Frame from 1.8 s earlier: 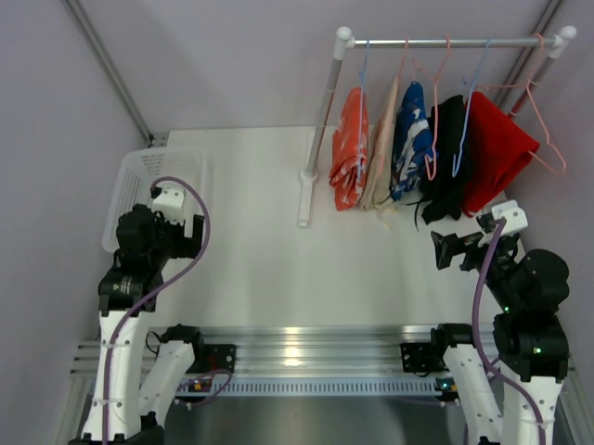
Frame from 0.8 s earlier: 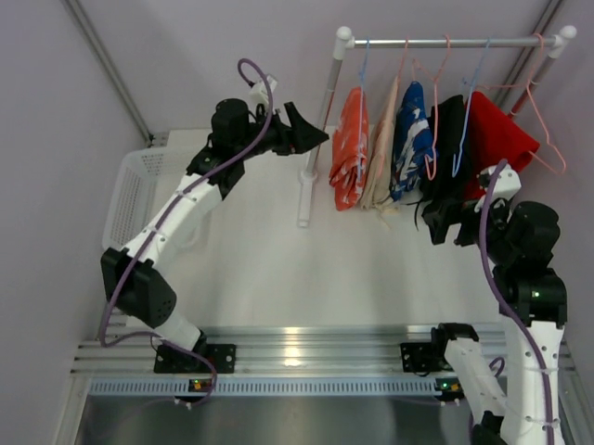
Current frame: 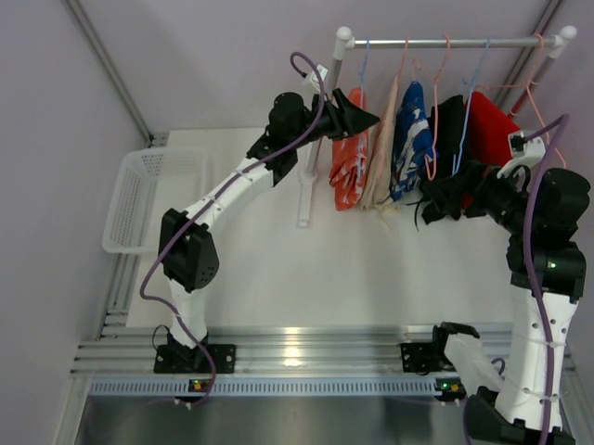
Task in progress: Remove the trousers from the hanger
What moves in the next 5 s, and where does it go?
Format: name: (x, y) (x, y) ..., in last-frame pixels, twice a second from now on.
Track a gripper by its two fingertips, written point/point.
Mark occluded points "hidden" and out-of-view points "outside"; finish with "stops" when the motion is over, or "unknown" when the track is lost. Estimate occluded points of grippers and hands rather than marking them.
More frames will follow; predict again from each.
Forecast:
orange and white patterned trousers: (349, 151) (349, 151) (350, 152) (354, 147) (354, 142) (351, 176) (329, 193) (309, 202) (299, 210) (281, 215) (266, 208)
light blue wire hanger: (362, 111) (362, 111) (364, 110) (369, 103) (368, 98) (363, 132) (334, 158) (310, 171) (290, 175) (270, 179) (258, 176)
robot's left gripper: (364, 120)/(376, 117) (373, 119)/(378, 116) (378, 118)/(378, 118) (384, 108)/(384, 108) (384, 106)/(384, 106) (377, 142)/(377, 142) (347, 171)/(347, 171) (322, 183)/(322, 183) (307, 183)/(307, 183) (287, 180)/(287, 180) (164, 180)/(205, 191)
robot's right gripper: (426, 182)/(457, 181) (425, 182)/(455, 181) (424, 181)/(454, 181) (423, 182)/(451, 181) (421, 182)/(449, 181) (422, 170)/(446, 168) (378, 166)/(388, 166) (325, 145)/(336, 152) (275, 147)/(285, 155) (248, 152)/(250, 153) (231, 170)/(233, 171)

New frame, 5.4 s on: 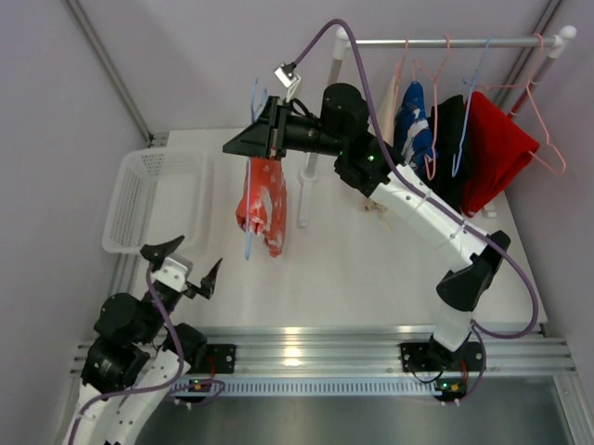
orange and white patterned trousers: (264, 197) (257, 197) (253, 198) (248, 193) (242, 196) (233, 194) (183, 111) (135, 125) (102, 150) (88, 157) (87, 167)
light blue wire hanger: (251, 170) (244, 169) (239, 170) (240, 168) (247, 179) (257, 196) (264, 212) (265, 216) (269, 218) (276, 222) (278, 225)
robot's left gripper: (184, 235)/(220, 256) (213, 222)/(245, 243) (216, 202)/(250, 218) (219, 197)/(226, 199) (215, 182)/(217, 183) (197, 141)/(199, 141) (126, 33)/(130, 32) (77, 42)/(80, 41) (35, 103)/(38, 102) (20, 104)/(23, 103) (36, 116)/(38, 115)
robot's right gripper: (222, 151)/(223, 151) (210, 151)/(211, 151) (209, 152)/(210, 152) (209, 152)/(210, 152) (228, 158)/(229, 158) (241, 191)/(242, 191) (249, 208)/(250, 208) (248, 214)/(248, 214) (256, 212)/(256, 212) (266, 222)/(266, 222) (269, 222)/(269, 222)

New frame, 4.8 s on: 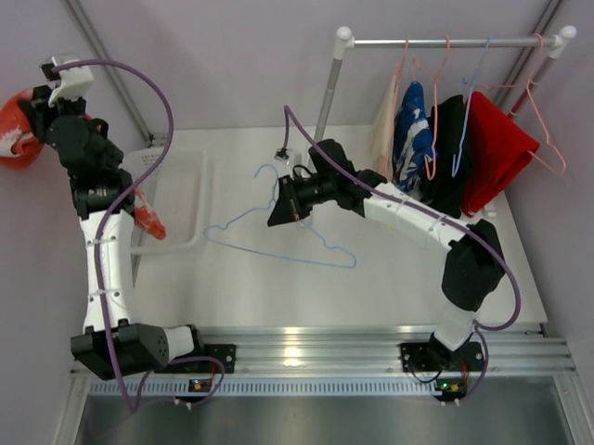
orange and white patterned trousers: (72, 159) (121, 179) (172, 187) stops
light blue wire hanger: (278, 227) (284, 216) (310, 199) (353, 206) (400, 215) (397, 158) (377, 113) (367, 105) (364, 108) (359, 108) (355, 108)
robot's left gripper: (16, 102)/(19, 101) (68, 125)/(71, 125) (144, 149)/(147, 149) (144, 165)/(179, 164) (133, 152)/(173, 149) (138, 160)/(176, 155) (138, 167)/(176, 161) (146, 179)/(183, 173) (144, 180)/(182, 174) (148, 176)/(184, 169) (149, 174)/(185, 167)
robot's right gripper: (268, 224)/(268, 224) (271, 216)/(271, 216) (298, 190)/(298, 190) (352, 206)/(352, 206) (394, 207)/(394, 207) (397, 139)/(397, 139) (370, 95)/(370, 95) (351, 88)/(351, 88) (342, 94)/(350, 93) (351, 109)/(387, 103) (403, 114)/(417, 115)

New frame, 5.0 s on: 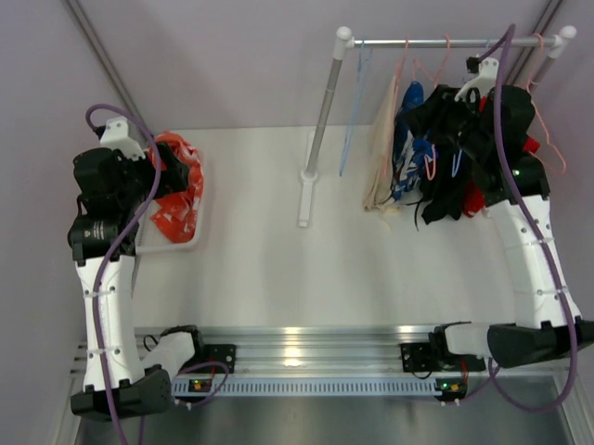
beige trousers: (381, 153) (381, 153) (380, 153) (377, 154) (384, 151) (394, 205) (366, 247) (316, 275) (283, 230) (264, 168) (262, 155)
pink wire hanger: (393, 111) (392, 111) (390, 110) (391, 108) (409, 102) (415, 166) (386, 207) (333, 226) (285, 184) (261, 126) (253, 102)
robot's left gripper: (149, 174)/(185, 167) (148, 174)/(184, 167) (149, 174)/(185, 166) (151, 173)/(186, 165) (149, 170)/(185, 162) (145, 171)/(182, 165) (144, 181)/(183, 177) (149, 193)/(187, 189) (173, 203)/(207, 208) (206, 198)/(233, 211) (241, 184)/(269, 200)
robot's right gripper: (403, 114)/(417, 115) (380, 109)/(390, 111) (374, 105)/(377, 106) (377, 102)/(377, 102) (397, 90)/(397, 90) (407, 149)/(407, 149) (399, 216)/(399, 216) (348, 260)/(348, 260) (268, 184)/(268, 184) (235, 120)/(235, 120) (235, 98)/(235, 98)

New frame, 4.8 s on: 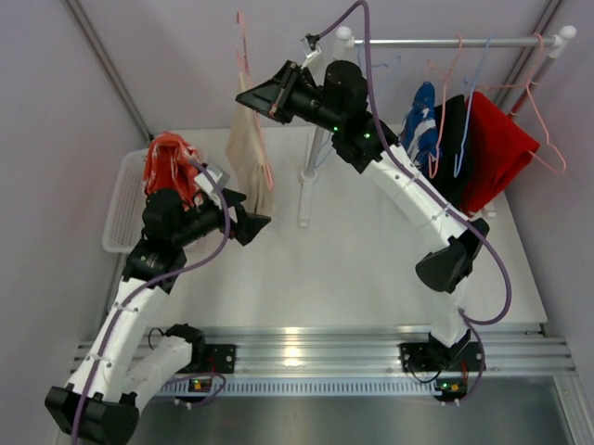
beige trousers: (250, 153) (276, 158) (267, 162) (259, 167) (230, 161) (190, 137) (148, 145) (134, 171) (122, 198) (152, 213) (160, 215)
pink wire hanger: (252, 102) (253, 102) (257, 109) (260, 116) (257, 133) (260, 165) (262, 181) (261, 180) (261, 180) (316, 176) (382, 190)
robot's left gripper: (244, 196)/(267, 216) (243, 177)/(268, 188) (255, 174)/(256, 174) (239, 158)/(241, 159) (221, 123)/(223, 123) (179, 67)/(181, 67) (64, 105)/(66, 104) (67, 151)/(68, 151) (72, 161)/(73, 161) (137, 198)/(153, 196) (126, 178)/(163, 175)
robot's right gripper: (235, 100)/(235, 100) (234, 99)/(234, 99) (233, 106)/(233, 106) (245, 115)/(245, 115) (250, 132)/(250, 132) (254, 167)/(254, 167) (254, 180)/(254, 180) (252, 178)/(252, 178) (254, 179)/(254, 179) (284, 168)/(284, 168) (381, 199)/(381, 199)

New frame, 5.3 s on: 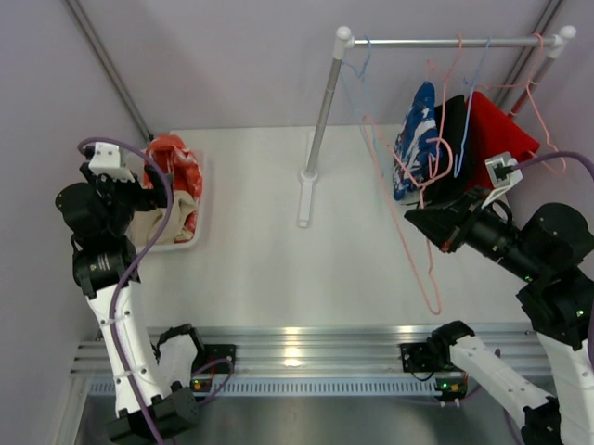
pink wire hanger: (413, 210) (422, 158) (399, 110) (386, 93) (380, 107) (376, 108) (373, 108) (371, 107) (372, 101) (374, 99) (379, 101)
pink wire hanger: (440, 108) (440, 108) (440, 108) (440, 108) (440, 108) (440, 108) (440, 108) (437, 107) (429, 102) (428, 96) (443, 83)
robot's left gripper: (130, 173)/(169, 174) (135, 163)/(175, 168) (137, 167)/(178, 174) (140, 171)/(180, 178) (141, 171)/(181, 177) stops
robot's right gripper: (406, 210)/(406, 210) (416, 152)/(416, 152) (385, 108)/(385, 108) (375, 93)/(375, 93) (370, 110)/(381, 111) (440, 100)/(466, 101) (432, 107)/(450, 113) (418, 106)/(429, 110) (415, 106)/(416, 106) (416, 96)/(416, 96) (429, 87)/(429, 87)

